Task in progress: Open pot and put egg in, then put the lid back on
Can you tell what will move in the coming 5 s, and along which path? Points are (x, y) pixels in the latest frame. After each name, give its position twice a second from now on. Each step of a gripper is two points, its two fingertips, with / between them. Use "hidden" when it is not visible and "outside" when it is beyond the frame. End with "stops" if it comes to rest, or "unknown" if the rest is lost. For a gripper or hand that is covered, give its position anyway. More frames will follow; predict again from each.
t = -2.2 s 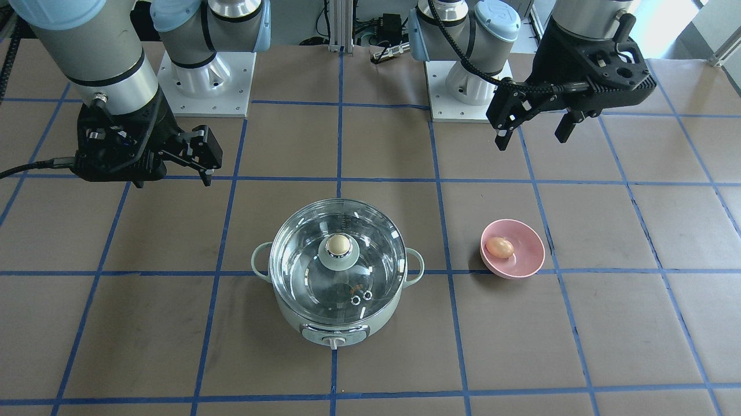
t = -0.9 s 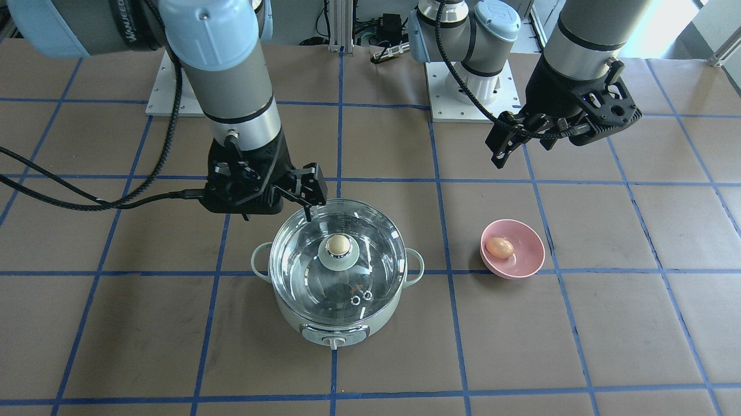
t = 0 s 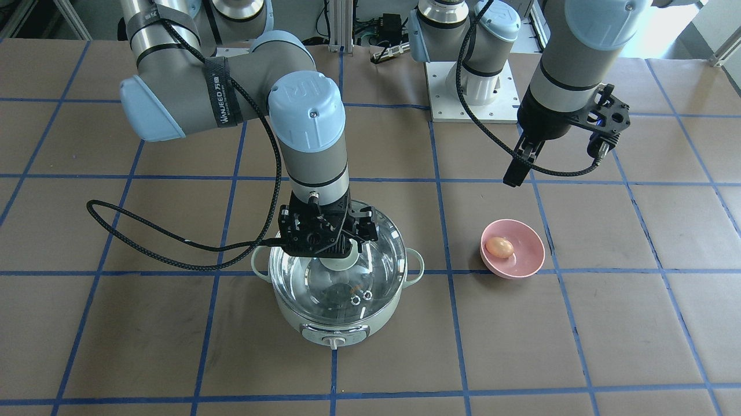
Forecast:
glass pot lid: (338, 260) (339, 259) (339, 259) (299, 255) (245, 251) (191, 246) (177, 244) stops
robot's left gripper: (527, 145)/(509, 183) (521, 186)/(508, 224) (541, 199)/(532, 237) (531, 203)/(525, 242) (531, 210)/(526, 250) (530, 222)/(525, 261) (517, 219)/(510, 256) (513, 227)/(506, 263) (512, 232)/(506, 266) (511, 237)/(505, 270) (506, 237)/(500, 269)
robot's right gripper: (358, 251)/(308, 248) (355, 253)/(315, 252) (354, 251)/(327, 251) (329, 226)/(300, 228) (237, 225)/(204, 227) (192, 229)/(158, 230) (187, 227)/(154, 229) (187, 227)/(153, 229) (189, 227)/(156, 229) stops

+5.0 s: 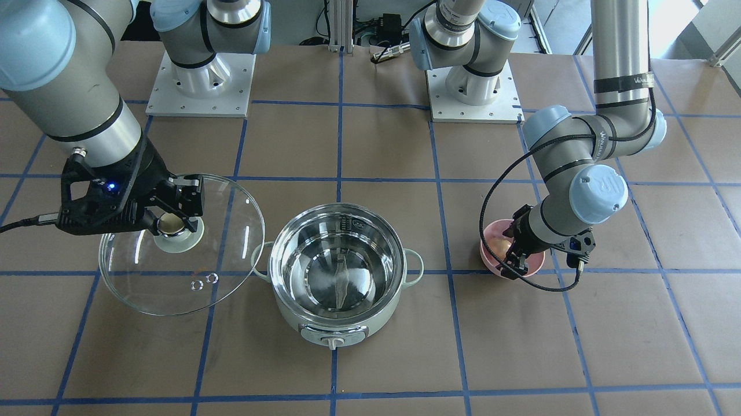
brown egg: (499, 247) (499, 247) (499, 248) (498, 248) (499, 247) (504, 241) (508, 235) (496, 232) (434, 239) (371, 246) (348, 252)
robot's left gripper: (506, 237)/(500, 269) (505, 237)/(498, 269) (504, 239)/(498, 268) (503, 242)/(497, 266) (503, 245)/(498, 263) (505, 246)/(499, 262) (521, 235)/(516, 253) (506, 220)/(501, 240) (433, 221)/(430, 244) (378, 237)/(375, 260) (349, 248)/(344, 269)

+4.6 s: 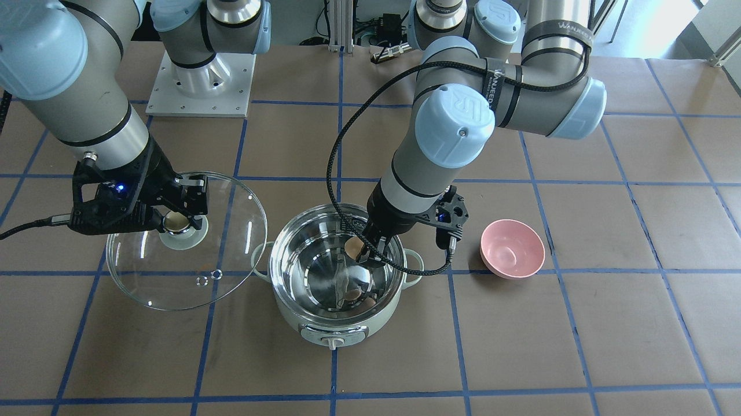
glass pot lid: (186, 242) (187, 242) (188, 242) (189, 243) (189, 243) (189, 243) (189, 243) (188, 242) (214, 241) (267, 240) (294, 243)
brown egg: (355, 247) (346, 254) (336, 260) (326, 267) (326, 267) (326, 267) (326, 267) (329, 262) (332, 254) (337, 243) hidden
robot's left gripper: (367, 239)/(363, 261) (347, 252)/(342, 273) (342, 258)/(336, 279) (336, 262)/(330, 282) (336, 263)/(330, 284) (337, 263)/(330, 283) (337, 261)/(330, 282) (340, 246)/(327, 285) (366, 229)/(354, 271) (456, 196)/(447, 237) (534, 172)/(520, 210)
robot's right gripper: (198, 226)/(166, 228) (198, 227)/(167, 229) (199, 228)/(168, 230) (199, 228)/(168, 230) (199, 228)/(168, 230) (199, 228)/(167, 231) (199, 228)/(168, 230) (199, 228)/(168, 230) (202, 228)/(170, 230) (269, 222)/(238, 224) (327, 226)/(298, 228)

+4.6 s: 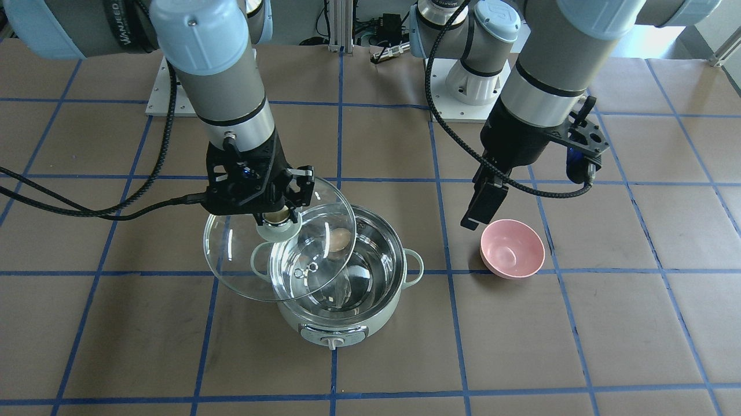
glass pot lid: (280, 239) (298, 244) (316, 249) (335, 254) (336, 255) (336, 256) (337, 258) stops
robot's left gripper: (477, 187)/(467, 227) (551, 168)/(535, 205) (592, 156)/(568, 192) (599, 160)/(561, 187) (591, 171)/(539, 183) (563, 166)/(507, 167) (530, 157)/(472, 155) (537, 151)/(478, 151) (534, 151)/(476, 152) stops
robot's right gripper: (291, 221)/(261, 223) (333, 229)/(304, 230) (345, 239)/(317, 241) (347, 242)/(320, 243) (350, 242)/(323, 244) (351, 245)/(324, 247) (353, 248)/(325, 250) stops

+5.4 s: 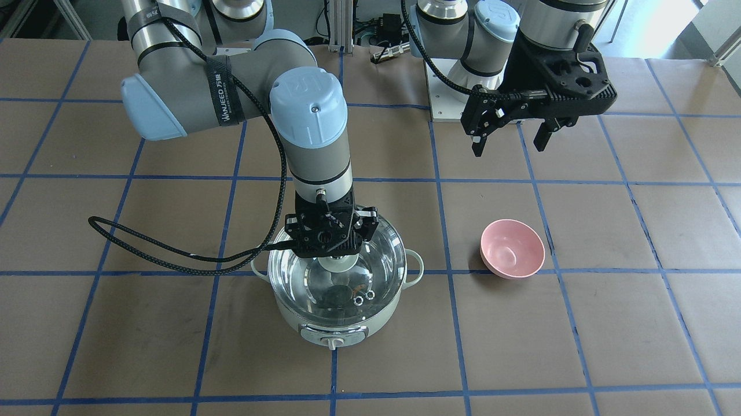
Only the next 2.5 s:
robot's right gripper: (352, 253)/(325, 255) (360, 245)/(312, 248) (340, 218)/(285, 221) (249, 216)/(188, 215) (183, 181)/(118, 178) (178, 176)/(113, 173)

